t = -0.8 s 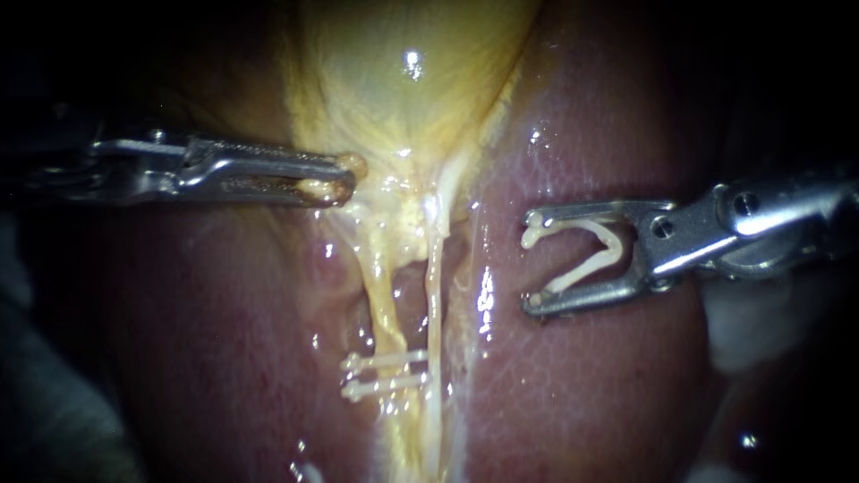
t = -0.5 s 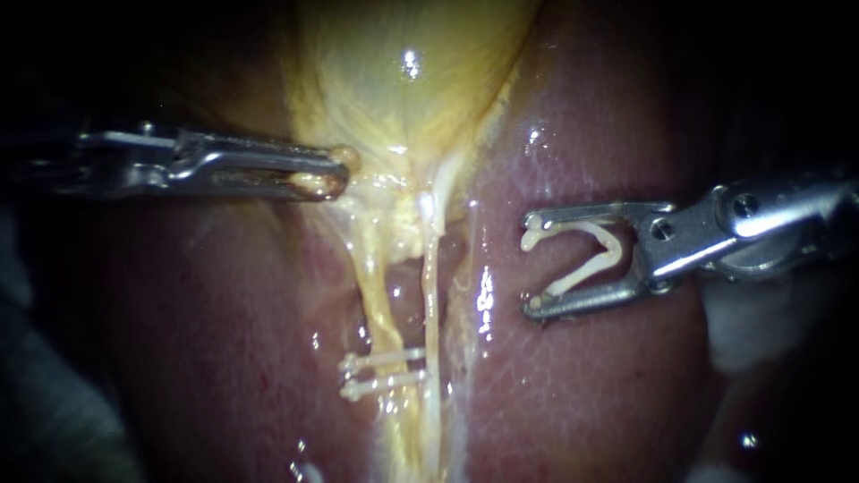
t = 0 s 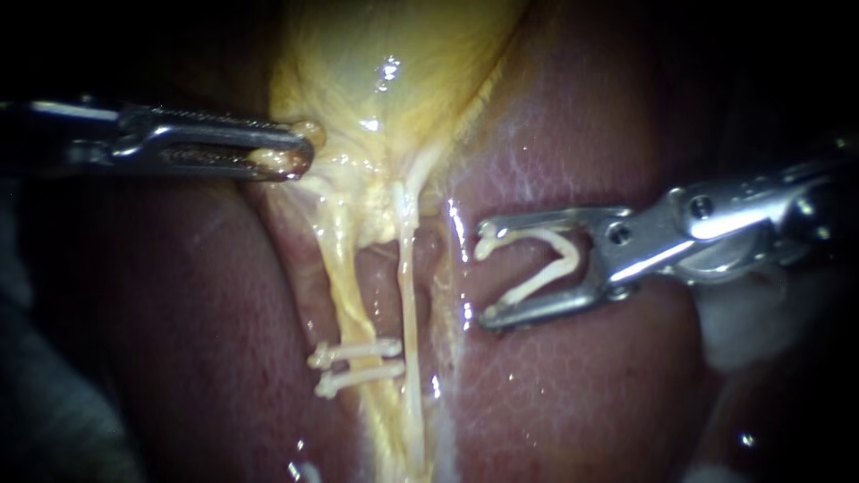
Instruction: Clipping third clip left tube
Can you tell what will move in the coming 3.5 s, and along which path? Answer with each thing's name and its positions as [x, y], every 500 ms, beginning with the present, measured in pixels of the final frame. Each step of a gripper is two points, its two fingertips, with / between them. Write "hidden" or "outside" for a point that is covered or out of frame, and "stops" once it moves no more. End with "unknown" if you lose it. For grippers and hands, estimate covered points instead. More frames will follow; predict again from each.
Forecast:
white surgical clip: [529, 271] [420, 299] [393, 298] [365, 296] [336, 291] [326, 284] [320, 276] [317, 271]
right gripper: [478, 229]/[482, 319] [377, 268]/[372, 343] [349, 274]/[348, 335] [320, 278]/[322, 328] [289, 271]/[290, 325] [278, 270]/[279, 312] [272, 270]/[273, 296] [268, 270]/[270, 286]

